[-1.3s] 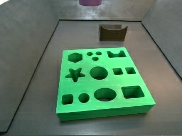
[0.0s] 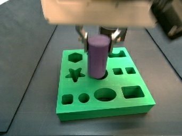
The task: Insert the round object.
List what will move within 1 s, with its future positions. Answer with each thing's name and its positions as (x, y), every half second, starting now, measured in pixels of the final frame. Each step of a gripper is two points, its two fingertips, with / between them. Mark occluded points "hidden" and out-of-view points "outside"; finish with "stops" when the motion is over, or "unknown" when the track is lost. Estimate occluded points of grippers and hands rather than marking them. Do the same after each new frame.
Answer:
purple cylinder: (98, 56) (99, 59) (102, 64)
robot gripper: (86, 52)/(110, 53) (88, 55)/(111, 57) (92, 59)/(113, 60)

